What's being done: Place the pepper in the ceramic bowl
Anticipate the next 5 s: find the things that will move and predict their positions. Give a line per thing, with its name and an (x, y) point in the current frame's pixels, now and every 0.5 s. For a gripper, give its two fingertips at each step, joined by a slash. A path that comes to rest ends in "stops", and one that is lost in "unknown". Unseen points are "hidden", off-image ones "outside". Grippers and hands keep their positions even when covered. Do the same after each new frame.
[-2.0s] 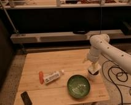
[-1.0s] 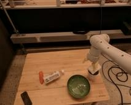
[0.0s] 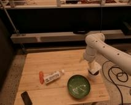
robot's right gripper: (89, 69)/(79, 62) (85, 68)/(75, 61) (78, 68)/(68, 61) (70, 67)/(60, 61) (64, 68)/(53, 63) (58, 68)/(48, 64) (55, 68)/(45, 63) (52, 69)/(42, 64) (50, 70)/(40, 66) (48, 71)/(38, 67) (47, 72)/(37, 69)

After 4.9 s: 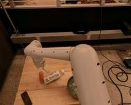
robot's right gripper: (47, 72)/(37, 69) (47, 73)/(37, 69) (46, 73)/(37, 70) (46, 71)/(34, 70) (45, 68)/(33, 71) (44, 70)/(32, 73) (43, 71)/(31, 74) (42, 72)/(31, 75) stops

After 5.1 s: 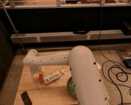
red pepper: (41, 78) (41, 78) (41, 78) (41, 78) (41, 78) (43, 77) (46, 75) (51, 73) (61, 74) (65, 76) (69, 79)
white plastic bottle: (53, 77) (53, 77) (53, 77) (53, 77) (53, 77) (55, 78) (58, 80) (57, 79) (55, 79) stops
robot's right gripper: (42, 72)/(31, 76) (42, 72)/(30, 76) (43, 71)/(32, 75) (44, 72)/(33, 75) (41, 73)/(36, 74) (39, 72)/(38, 72) (43, 70)/(42, 70) (49, 68)/(48, 68) (59, 68)/(58, 68) (65, 71)/(61, 70) (71, 74)/(66, 73)

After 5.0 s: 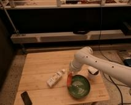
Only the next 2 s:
red pepper: (69, 79) (72, 82) (72, 82) (73, 83) (83, 88)
robot's right gripper: (71, 74)/(66, 73) (73, 76)/(69, 75) (76, 76)/(67, 74) (78, 77)/(66, 74) (76, 76)/(67, 74)

